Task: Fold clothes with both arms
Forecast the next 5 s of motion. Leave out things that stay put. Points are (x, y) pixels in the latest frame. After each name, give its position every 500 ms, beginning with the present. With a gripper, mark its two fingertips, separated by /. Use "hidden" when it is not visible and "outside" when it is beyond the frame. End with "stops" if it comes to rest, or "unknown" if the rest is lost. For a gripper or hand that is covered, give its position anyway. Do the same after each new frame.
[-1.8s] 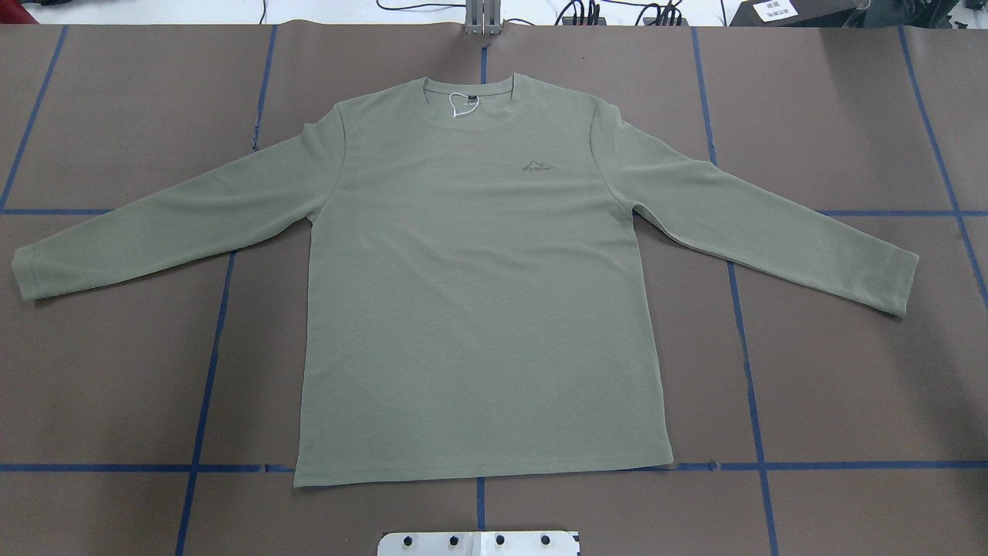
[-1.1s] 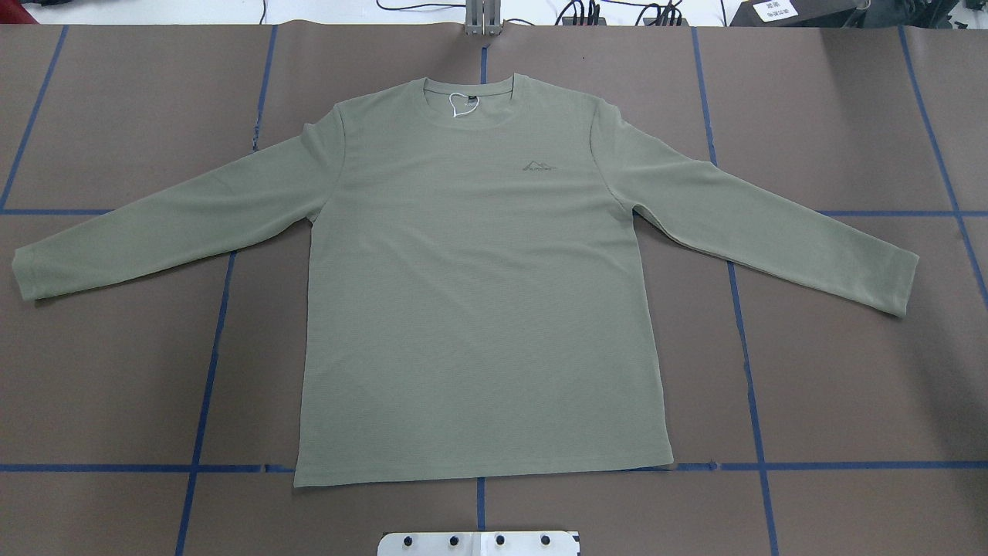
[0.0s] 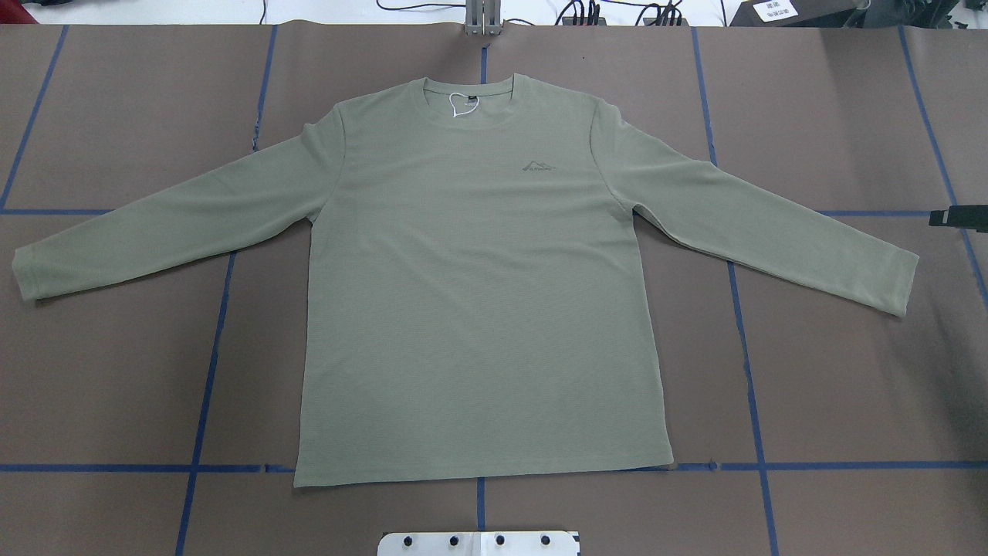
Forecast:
green long-sleeve shirt: (474, 272) (474, 272) (474, 272) (474, 272) (474, 272) (474, 272) (474, 272) (474, 272) (472, 270) (460, 269) (450, 272)
robot's right gripper: (932, 218)/(979, 224) (901, 239)/(938, 243) (898, 246)/(931, 249) (894, 252)/(924, 255) (896, 252)/(918, 253) (901, 256)/(923, 256) (908, 254)/(913, 254) (909, 234)/(910, 234) (898, 172)/(900, 172) (791, 81)/(793, 81) (583, 24)/(585, 25)

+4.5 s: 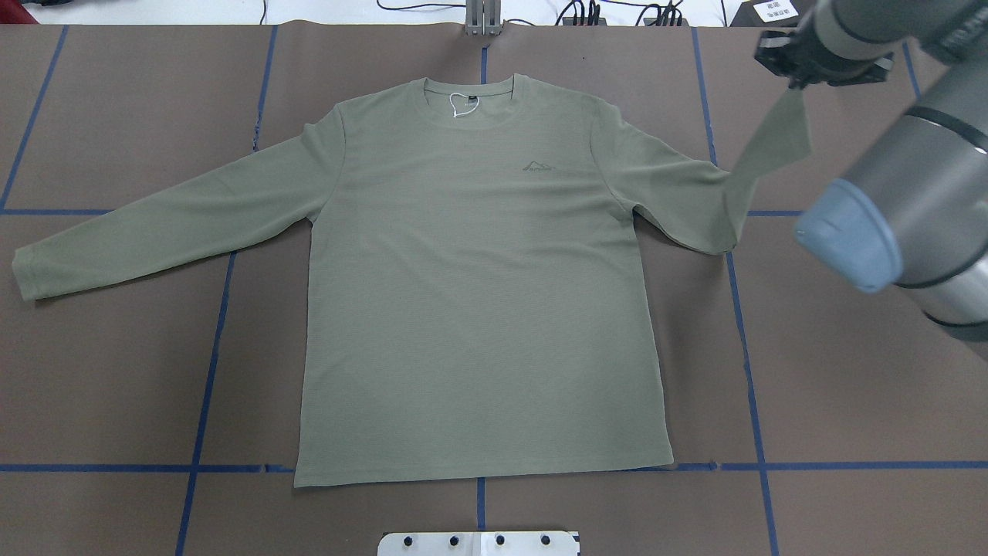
green long-sleeve shirt: (460, 269) (450, 272) (440, 275) stops
robot's left gripper: outside outside outside outside outside outside outside outside outside outside/(16, 253) (1, 257)/(41, 291)
robot's right gripper: (794, 82)/(796, 83) (586, 24)/(588, 25) (475, 38)/(477, 39) (413, 72)/(415, 73) (371, 99)/(373, 100) (327, 101)/(346, 107) (309, 59)/(369, 80) (451, 13)/(519, 18) outside (873, 36)/(940, 23) (899, 55)/(967, 41)

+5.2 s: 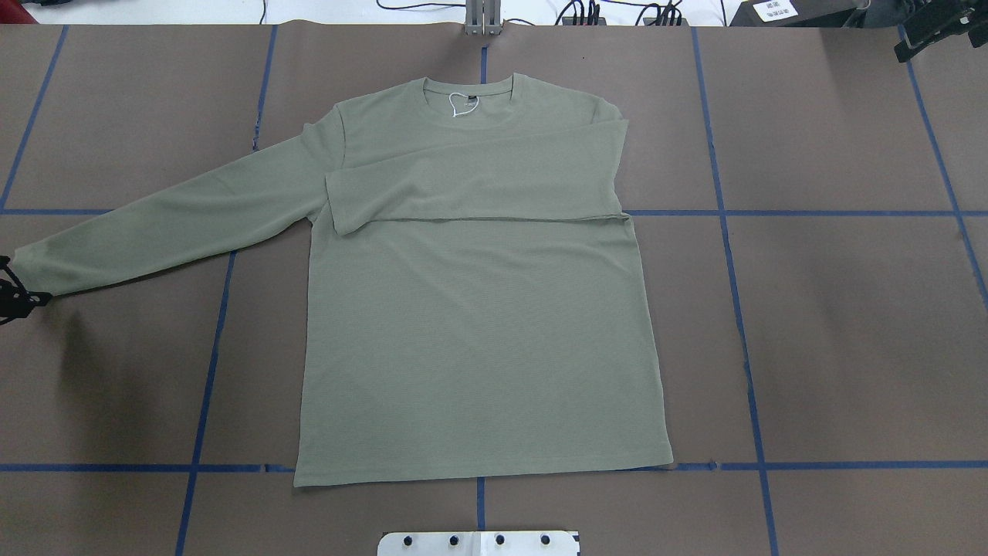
green long-sleeve shirt: (435, 280) (435, 280) (435, 280) (435, 280) (436, 280) (442, 278) (454, 277) (468, 278) (473, 282) (479, 286) (480, 287)
robot's left gripper: (9, 265)/(47, 299) (18, 273)/(51, 305) (22, 276)/(50, 302) (27, 281)/(46, 300) (40, 288)/(40, 289) (54, 251)/(55, 252) (109, 131)/(109, 131) (253, 52)/(254, 52) (433, 79)/(434, 79) (523, 144)/(524, 144) (575, 197)/(575, 197)
robot's right gripper: (901, 56)/(969, 42) (905, 61)/(972, 48) (905, 62)/(973, 48) (906, 62)/(974, 49) (905, 61)/(973, 48) (909, 66)/(977, 53) (963, 81)/outside outside outside stops

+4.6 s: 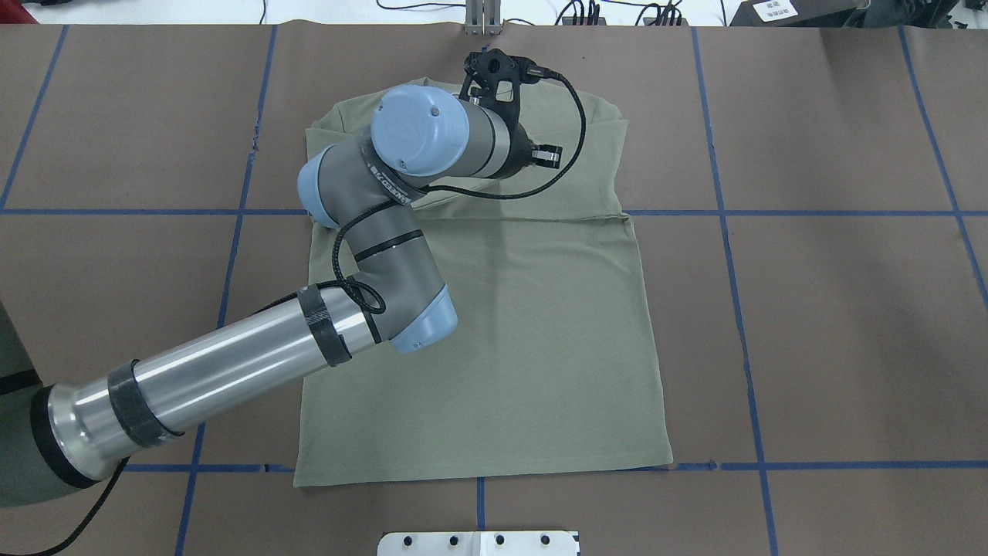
robot's left gripper: (539, 156)/(539, 156) (586, 210)/(587, 210) (590, 214)/(618, 222) (502, 161)/(552, 178) (379, 121)/(428, 140) (252, 120)/(302, 153) (197, 145)/(247, 179) (193, 150)/(243, 183) stops
robot's right gripper: outside outside outside (957, 111)/outside (798, 105)/(860, 95) (643, 146)/(705, 139) (556, 180)/(610, 173) (532, 204)/(577, 198) (536, 208)/(570, 206) (532, 206)/(559, 205) (535, 215)/(557, 213)

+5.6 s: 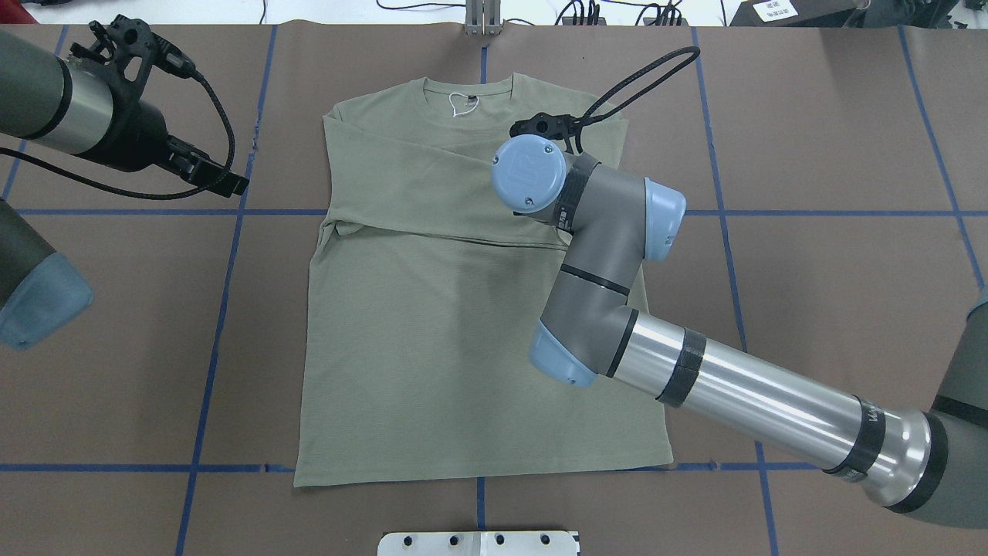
robot's left gripper: (194, 154)/(244, 186) (194, 153)/(245, 186) (195, 153)/(245, 186) (193, 158)/(248, 183) (182, 224)/(237, 236) (224, 342)/(279, 338) (258, 433)/(312, 423) (282, 461)/(327, 451) (292, 474)/(335, 465) (296, 478)/(335, 470) (301, 480)/(332, 474)
robot's right gripper: (564, 208)/(565, 208) (609, 189)/(610, 189) (615, 177)/(624, 174) (586, 171)/(639, 163) (624, 231)/(686, 236) (635, 318)/(699, 333) (648, 363)/(708, 377) (652, 373)/(712, 386) stops

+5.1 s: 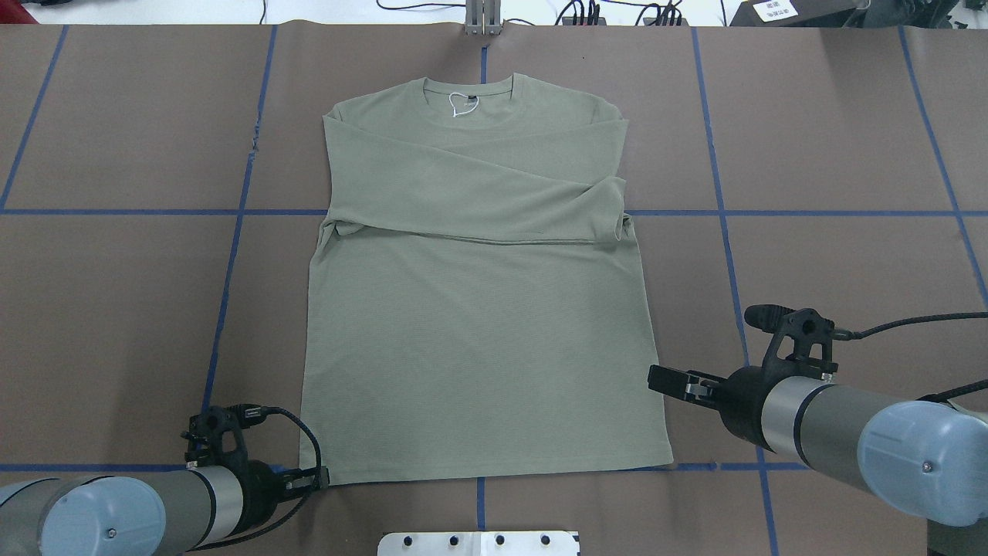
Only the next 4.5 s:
green long-sleeve shirt: (480, 287) (481, 287) (483, 286) (483, 286) (483, 286) (483, 286) (483, 286) (484, 298) (482, 338) (471, 323)
robot's left gripper: (303, 480)/(330, 474) (321, 475)/(323, 475) (331, 470)/(333, 469) (334, 470)/(337, 469) (335, 469)/(337, 469) (334, 469)/(337, 469) (335, 469)/(337, 469) (330, 472)/(333, 472) (268, 526)/(271, 526) (288, 442)/(292, 441)
robot's right gripper: (651, 373)/(711, 386) (652, 380)/(709, 396) (649, 402)/(702, 426) (642, 421)/(696, 444) (642, 439)/(691, 459) (645, 445)/(687, 461) (653, 449)/(671, 456) (667, 451)/(669, 452) (720, 469)/(723, 470) (691, 388)/(693, 389)

